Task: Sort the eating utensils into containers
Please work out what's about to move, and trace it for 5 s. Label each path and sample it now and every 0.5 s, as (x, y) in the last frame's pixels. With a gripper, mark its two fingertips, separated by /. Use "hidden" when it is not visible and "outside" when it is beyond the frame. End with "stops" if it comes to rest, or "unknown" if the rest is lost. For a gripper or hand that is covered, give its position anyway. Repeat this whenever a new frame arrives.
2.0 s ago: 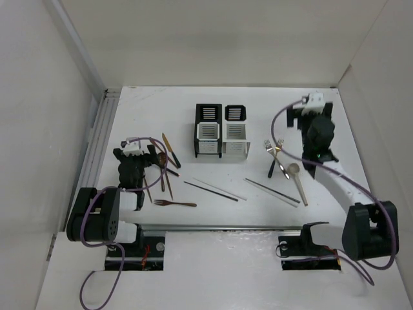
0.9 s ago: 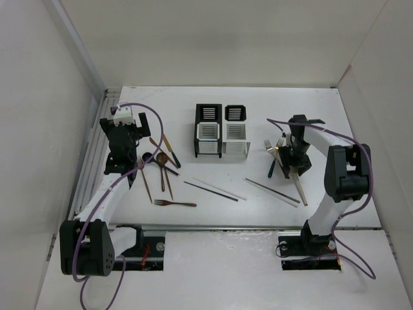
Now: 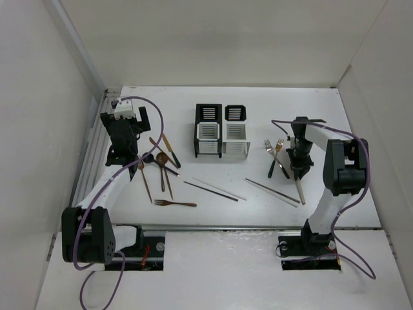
beige spoon: (298, 183) (296, 123) (249, 105) hidden hidden hidden hidden hidden hidden (245, 109) (245, 109)
robot's left gripper: (115, 117)/(141, 113) (121, 123)/(146, 117) (132, 135)/(154, 128) (134, 140)/(154, 134) (134, 140)/(154, 134) (134, 141)/(153, 134) (134, 141)/(153, 134) (132, 142)/(153, 135) (131, 144)/(150, 137) (146, 161)/(153, 158) (140, 176)/(149, 170)
robot's right gripper: (297, 179)/(299, 179) (298, 127)/(300, 126) (249, 91)/(251, 90) (247, 90)/(249, 90) (236, 89)/(238, 88) (243, 104)/(245, 105) (247, 114)/(249, 115) (239, 109)/(257, 111) (218, 119)/(237, 107) (228, 130)/(249, 119) (239, 127)/(260, 117)

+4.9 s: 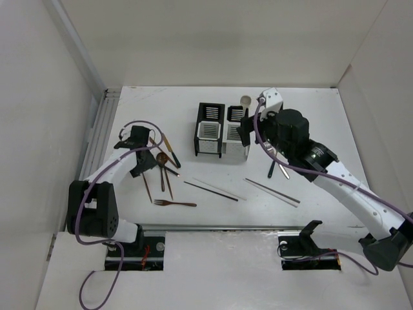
copper fork: (145, 180) (145, 180) (138, 174) (130, 116) (189, 82) (209, 93) (209, 105) (207, 103) (203, 103) stops
robot's left gripper: (140, 173)/(150, 168) (141, 177)/(145, 175) (134, 170)/(136, 169) (127, 104)/(129, 104) (199, 72)/(200, 72) (209, 92)/(211, 92) (197, 104)/(206, 105) (187, 113)/(192, 112) (181, 112)/(186, 111) stops
robot's right gripper: (237, 127)/(259, 117) (236, 126)/(257, 114) (236, 118)/(258, 106) (239, 103)/(262, 93) (259, 101)/(283, 96) (278, 120)/(293, 120) (272, 150)/(284, 150) (274, 162)/(280, 162) (272, 162)/(278, 161) (277, 158)/(278, 158) (280, 165)/(286, 164)

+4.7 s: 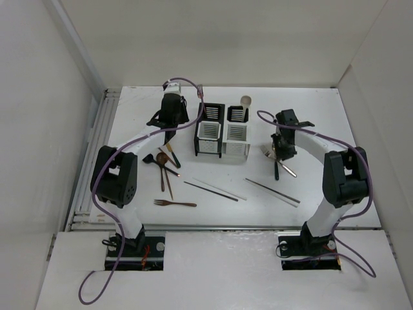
silver fork: (279, 161) (279, 160) (278, 158) (278, 138) (248, 99) (212, 91) (205, 103) stops
robot's left gripper: (180, 113)/(185, 112) (178, 113)/(185, 112) (176, 113)/(182, 112) (173, 114)/(180, 113) (160, 113)/(169, 111) (144, 126)/(156, 122) (141, 144)/(154, 138) (138, 147)/(152, 139) (135, 149)/(150, 141) (130, 149)/(144, 140) (130, 150)/(144, 141)
robot's right gripper: (279, 160)/(282, 160) (280, 167)/(286, 166) (281, 161)/(281, 161) (284, 150)/(284, 150) (247, 83)/(247, 83) (207, 98)/(207, 98) (200, 110)/(208, 106) (238, 80)/(254, 80) (265, 147)/(274, 152) (261, 152)/(268, 159) (267, 157)/(275, 164)

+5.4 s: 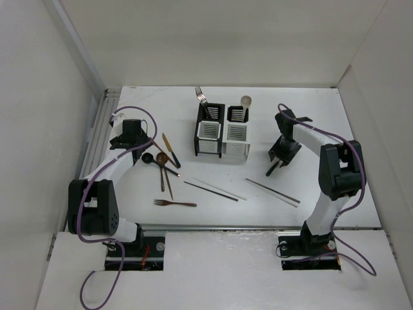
gold fork with dark green handle: (280, 160) (279, 156) (278, 151) (244, 92) (213, 85) (206, 103) (206, 108) stops
black spoon: (161, 164) (161, 164) (161, 164) (161, 164) (161, 164) (161, 164) (161, 164) (159, 165) (156, 166) (152, 163) (150, 150)
brown wooden spoon: (161, 173) (161, 173) (161, 173) (161, 173) (161, 173) (161, 173) (161, 173) (161, 173) (160, 174) (154, 176) (148, 177)
robot's left gripper: (130, 152)/(144, 143) (130, 153)/(145, 144) (132, 155)/(146, 146) (135, 154)/(148, 146) (136, 154)/(149, 145) (137, 152)/(150, 144) (144, 153)/(156, 146) (150, 158)/(157, 154) (153, 166)/(158, 163) (152, 162)/(154, 161) (150, 147)/(152, 146)
robot's right gripper: (273, 161)/(281, 166) (272, 162)/(280, 166) (275, 161)/(276, 162) (257, 73)/(258, 73) (208, 94)/(208, 94) (208, 108)/(209, 108) (203, 108)/(214, 103) (214, 94)/(227, 90) (216, 98)/(229, 94) (218, 96)/(231, 91) (211, 96)/(224, 90)

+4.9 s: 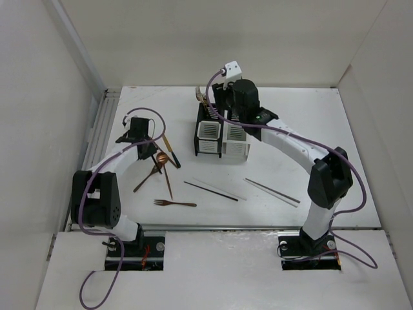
black spoon: (150, 155) (161, 126) (174, 97) (181, 87) (196, 87) (225, 91) (232, 101) (232, 109) stops
robot's left gripper: (150, 153)/(152, 152) (164, 87)/(166, 87) (183, 82)/(185, 83) (187, 83)/(189, 84) (175, 81)/(195, 90) (154, 100)/(177, 105) (148, 107)/(172, 110) (147, 107)/(171, 111) (145, 128)/(160, 137) (137, 169)/(148, 181) (149, 175)/(150, 176)
robot's right gripper: (215, 94)/(227, 89) (198, 96)/(208, 83) (192, 99)/(199, 85) (180, 101)/(183, 93) (184, 96)/(185, 95) (227, 98)/(228, 97) (229, 104)/(229, 103) (229, 111)/(233, 106) (229, 106)/(236, 99) (235, 84)/(244, 74) (238, 86)/(248, 76)

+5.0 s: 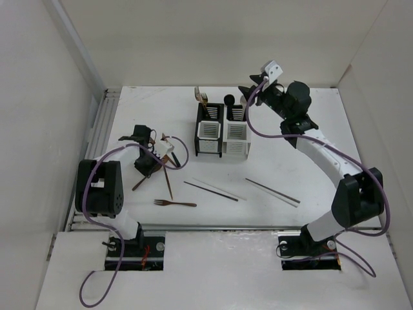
brown wooden spoon: (147, 176) (143, 148) (155, 89) (162, 91) (167, 93) (217, 96) (232, 102) (234, 113) stops
robot's left gripper: (149, 175)/(150, 176) (145, 146)/(146, 146) (156, 87)/(158, 88) (164, 89)/(166, 90) (167, 92)/(168, 93) (159, 97)/(178, 106) (152, 111)/(172, 118) (147, 114)/(169, 120) (150, 152)/(165, 155) (157, 176)/(174, 173) (159, 177)/(167, 176)
robot's right gripper: (238, 86)/(249, 76) (238, 86)/(249, 76) (175, 94)/(181, 81) (162, 107)/(165, 97) (164, 100)/(164, 100) (219, 97)/(219, 97) (231, 102)/(231, 102) (230, 113)/(236, 108) (237, 87)/(247, 80) (249, 82)/(263, 77) (267, 84)/(283, 80)

